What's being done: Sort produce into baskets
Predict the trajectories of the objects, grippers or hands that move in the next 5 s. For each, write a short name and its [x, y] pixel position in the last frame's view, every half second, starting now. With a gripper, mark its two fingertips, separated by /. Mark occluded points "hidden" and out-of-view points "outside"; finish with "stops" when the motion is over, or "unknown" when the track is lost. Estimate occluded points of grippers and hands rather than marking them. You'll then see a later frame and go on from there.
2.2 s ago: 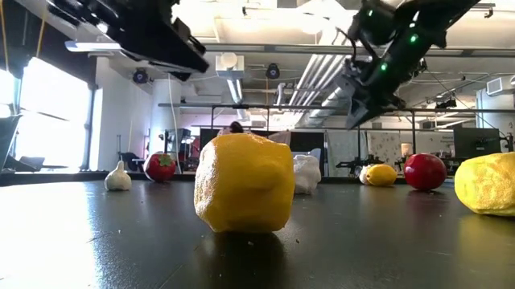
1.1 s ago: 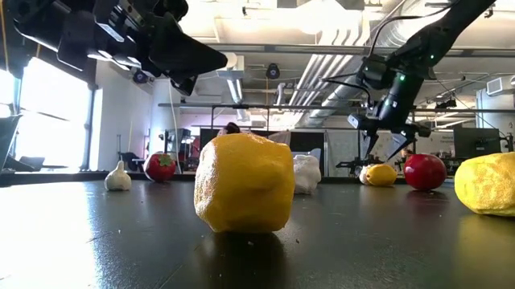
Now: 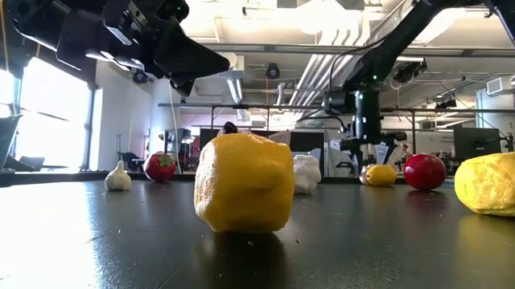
small yellow lemon: [381, 175] [381, 175] [381, 175] [381, 175] [381, 175] [384, 175] [387, 175] [391, 174] [349, 131] [294, 128] hidden
left gripper: [231, 65]/[186, 96] [230, 66]/[185, 98] [229, 68]/[185, 99] [228, 71]/[184, 101] [227, 73]/[184, 101] [227, 74]/[183, 101] [227, 74]/[183, 101] [227, 74]/[183, 101] [227, 76]/[179, 98] stops
right gripper: [359, 174]/[383, 167] [363, 177]/[382, 169] [363, 170]/[381, 165] [366, 166]/[379, 163] [371, 166]/[376, 164] [381, 175]/[379, 170] [384, 176]/[382, 172] [389, 175]/[387, 170] [347, 128]/[352, 126] [289, 124]/[299, 124] [274, 148]/[283, 147]

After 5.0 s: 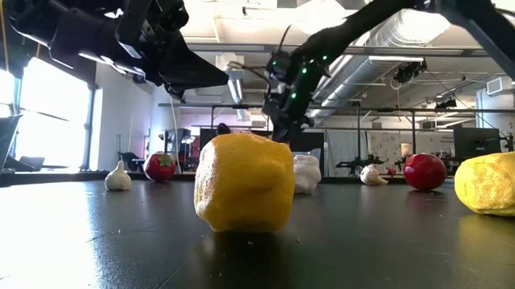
white garlic bulb: [303, 174] [303, 174] [303, 174] [303, 174] [303, 174] [303, 174] [303, 174] [300, 167] [319, 128] hidden hidden
right gripper: [274, 148]/[283, 147] [270, 146]/[281, 146] [265, 144]/[278, 145] [271, 133]/[281, 132] [278, 122]/[283, 119] [280, 125]/[293, 129] [281, 155]/[293, 157] [282, 160]/[293, 162] [308, 126]/[318, 127] outside outside

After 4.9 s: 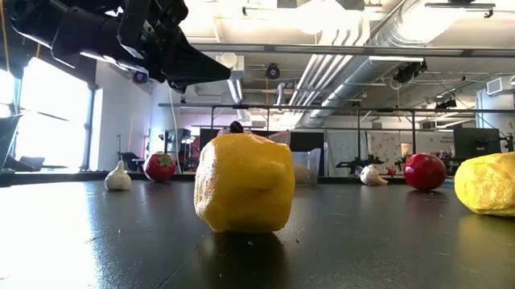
left gripper: [231, 75]/[182, 92] [231, 75]/[182, 92] [231, 75]/[182, 92] [229, 85]/[183, 96] [226, 96]/[185, 100] [221, 113]/[190, 112] [195, 148]/[184, 142] [167, 143]/[164, 139] [160, 143]/[154, 141] [160, 151]/[151, 151] [159, 161]/[150, 161]
right gripper: outside outside outside outside [512, 115]/[513, 112] [406, 135]/[409, 132] [321, 117]/[324, 120] [321, 119]/[325, 122] [320, 119]/[324, 123] [318, 116]/[322, 120] [317, 116]/[321, 120]

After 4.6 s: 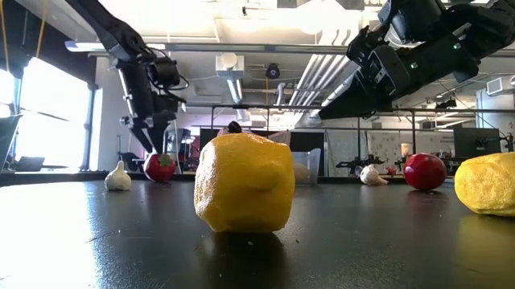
red tomato with green stem: [159, 167] [169, 168] [165, 168] [158, 169] [156, 168] [86, 167] [62, 166] [59, 165] [49, 165] [39, 165] [56, 166]
left gripper: [160, 153]/[150, 153] [159, 163]/[150, 163] [166, 155]/[159, 153] [167, 157]/[161, 152] [164, 161]/[159, 155] [161, 161]/[158, 157] [141, 140]/[139, 137] [106, 123]/[101, 119] [70, 140]/[55, 135] [50, 158]/[65, 154] [54, 161]/[68, 156]

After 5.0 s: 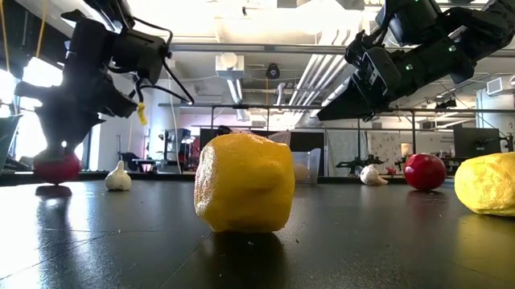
red tomato with green stem: [56, 166] [53, 165] [50, 163] [51, 163] [57, 165] [63, 165] [69, 162] [83, 149] [107, 127] [103, 104] [67, 86]
left gripper: [54, 161]/[68, 156] [51, 157]/[64, 153] [49, 154]/[60, 151] [50, 152]/[59, 149] [57, 151]/[62, 149] [65, 149]/[67, 147] [72, 145]/[75, 144] [82, 131]/[85, 129] [103, 109]/[106, 107] [100, 82]/[104, 80] [68, 59]/[73, 57]

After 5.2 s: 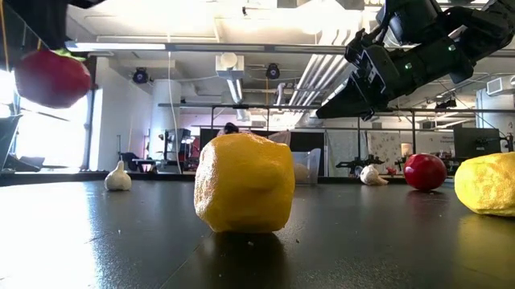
red tomato with green stem: [53, 79] [2, 24] hidden hidden hidden hidden hidden hidden hidden hidden hidden
grey-green basket: [5, 144] [5, 144] [5, 144] [5, 144] [5, 144] [5, 144] [5, 144] [7, 150] [11, 153] stops
left gripper: [55, 51]/[60, 48] outside outside outside outside outside [14, 116]/[0, 120] [12, 142]/[1, 138] [51, 124]/[42, 118] [111, 90]/[100, 89] [199, 57]/[174, 79]
right gripper: [315, 114]/[319, 118] [313, 109]/[316, 113] [313, 109]/[316, 113] [313, 109]/[316, 113] [313, 109]/[316, 113] [313, 110]/[317, 114] [314, 112]/[317, 116] [315, 114]/[319, 118] [317, 112]/[321, 116] [325, 114]/[328, 118] [357, 121]/[361, 126]

